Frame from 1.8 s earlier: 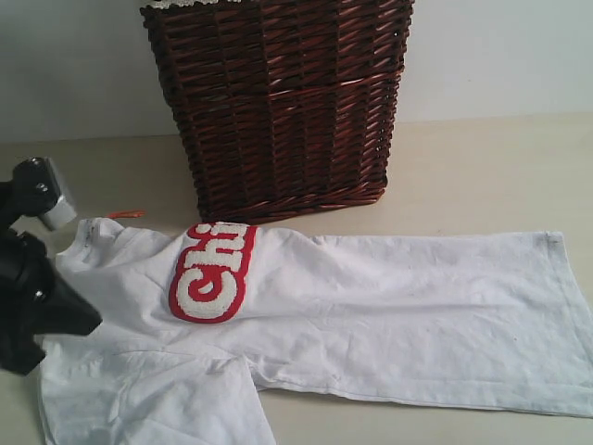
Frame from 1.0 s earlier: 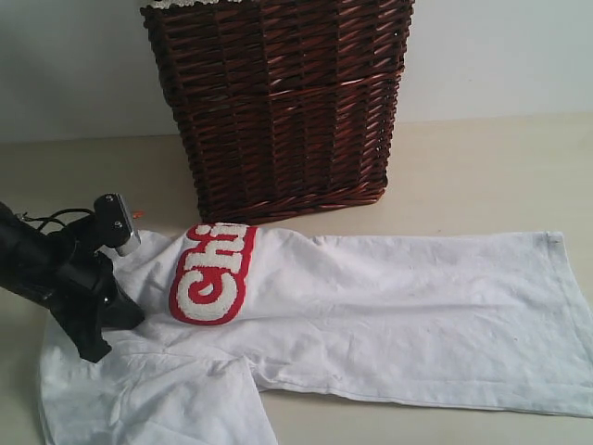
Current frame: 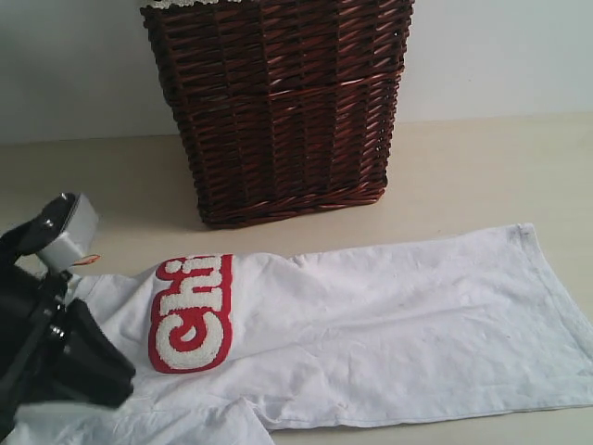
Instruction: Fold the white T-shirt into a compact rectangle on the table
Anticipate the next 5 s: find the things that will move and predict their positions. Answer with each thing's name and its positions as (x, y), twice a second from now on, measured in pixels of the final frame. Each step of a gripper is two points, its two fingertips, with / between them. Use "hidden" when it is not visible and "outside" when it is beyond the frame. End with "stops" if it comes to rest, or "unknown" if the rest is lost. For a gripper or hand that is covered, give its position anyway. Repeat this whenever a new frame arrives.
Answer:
white T-shirt with red lettering: (290, 351) (290, 351) (290, 351) (290, 351) (293, 346) (294, 337) (293, 332) (294, 329) stops
robot's left gripper: (128, 372)/(126, 388) outside outside outside (154, 351)/(154, 352) (127, 300)/(127, 301) (120, 247)/(135, 260) (151, 343)/(157, 369) (131, 280)/(143, 299) (116, 295)/(129, 337) (117, 314)/(119, 329)

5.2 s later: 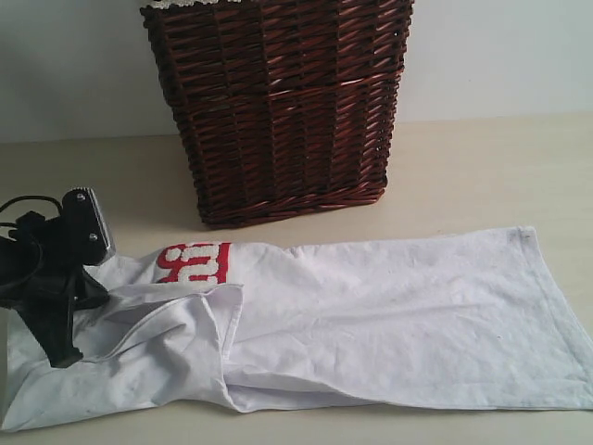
white T-shirt with red lettering: (295, 327) (296, 312) (296, 316) (296, 316) (296, 316) (297, 313) (297, 313) (297, 316) (292, 327) (284, 337) (283, 339)
robot's left gripper: (106, 303)/(106, 304) (125, 213)/(126, 214) (108, 214)/(141, 247) (134, 291)/(138, 348) (136, 314)/(136, 319) (148, 244)/(149, 246) (152, 223)/(167, 261) (133, 222)/(151, 242) (144, 287)/(155, 311) (131, 289)/(144, 314) outside/(52, 291)

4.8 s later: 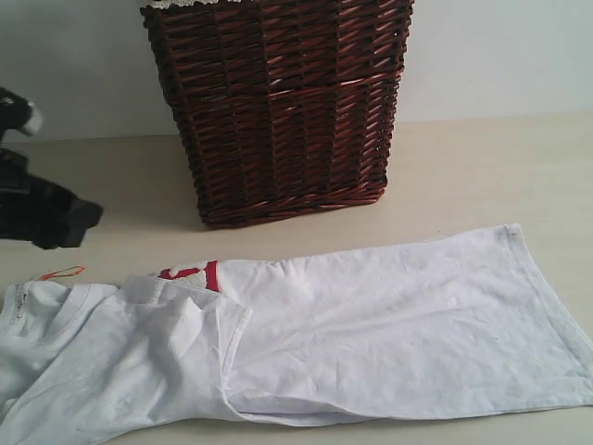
white T-shirt with red lettering: (283, 339) (283, 339) (283, 339) (284, 339) (285, 338) (256, 341) (182, 348) (93, 357) (26, 360) (87, 362) (116, 362)
robot's left gripper: (57, 196)/(101, 217) outside/(32, 354) outside/(36, 370) (19, 364)/(48, 363) (28, 347)/(34, 347) outside/(0, 334) outside outside outside (42, 276)/(64, 293) (39, 337)/(55, 395)

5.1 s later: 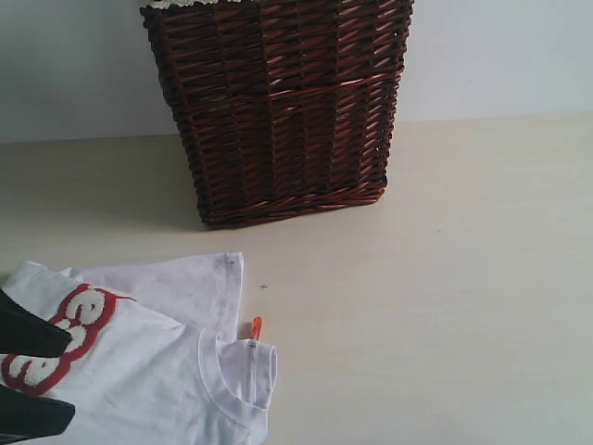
white T-shirt with red lettering: (116, 362) (116, 362) (116, 362) (116, 362) (119, 362) (140, 363) (147, 361) (120, 348) (117, 347) (169, 352) (170, 352)
robot's left gripper: (53, 341)/(61, 408) (34, 168)/(41, 173) outside (100, 372)/(100, 372) (128, 433)/(128, 434) outside (210, 441)/(210, 442) (143, 323)/(143, 323) (101, 315)/(102, 316) (190, 328)/(190, 329) (243, 297)/(243, 297)

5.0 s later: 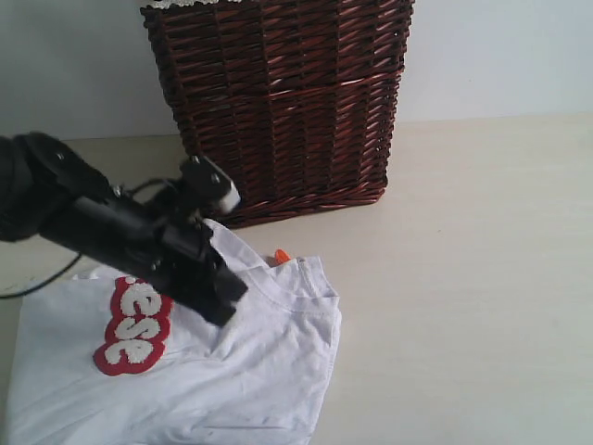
white T-shirt with red lettering: (170, 352) (170, 352) (190, 387) stops
robot's left gripper: (243, 297)/(243, 297) (207, 294)/(208, 294) (238, 380)/(238, 380) (177, 101)/(178, 101) outside outside outside outside stops
robot's right gripper: outside outside outside outside outside outside outside outside outside outside (481, 194)/(492, 197)

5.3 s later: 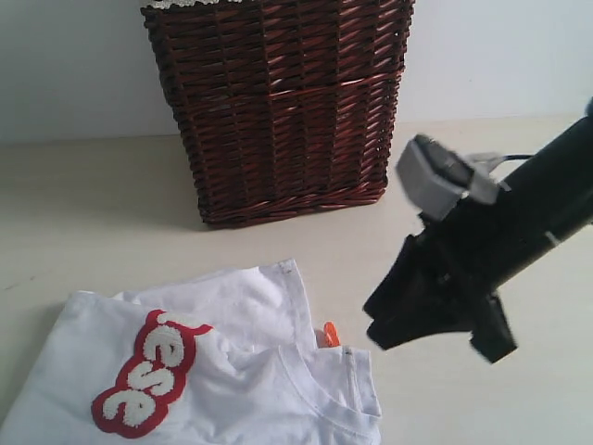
white T-shirt with red lettering: (192, 388) (192, 388) (205, 369) (221, 346) (231, 333) (231, 334) (242, 341) (269, 360) (292, 373) (298, 363) (302, 357)
robot's right gripper: (384, 326)/(382, 308) (287, 380)/(293, 324) (305, 376)/(305, 374) (286, 247)/(286, 245) (291, 255)/(313, 225) (242, 266)/(258, 234) (306, 335)/(307, 335) (335, 344)/(335, 334) (356, 352)/(357, 317) (343, 287)/(344, 284) (323, 259)/(343, 224)

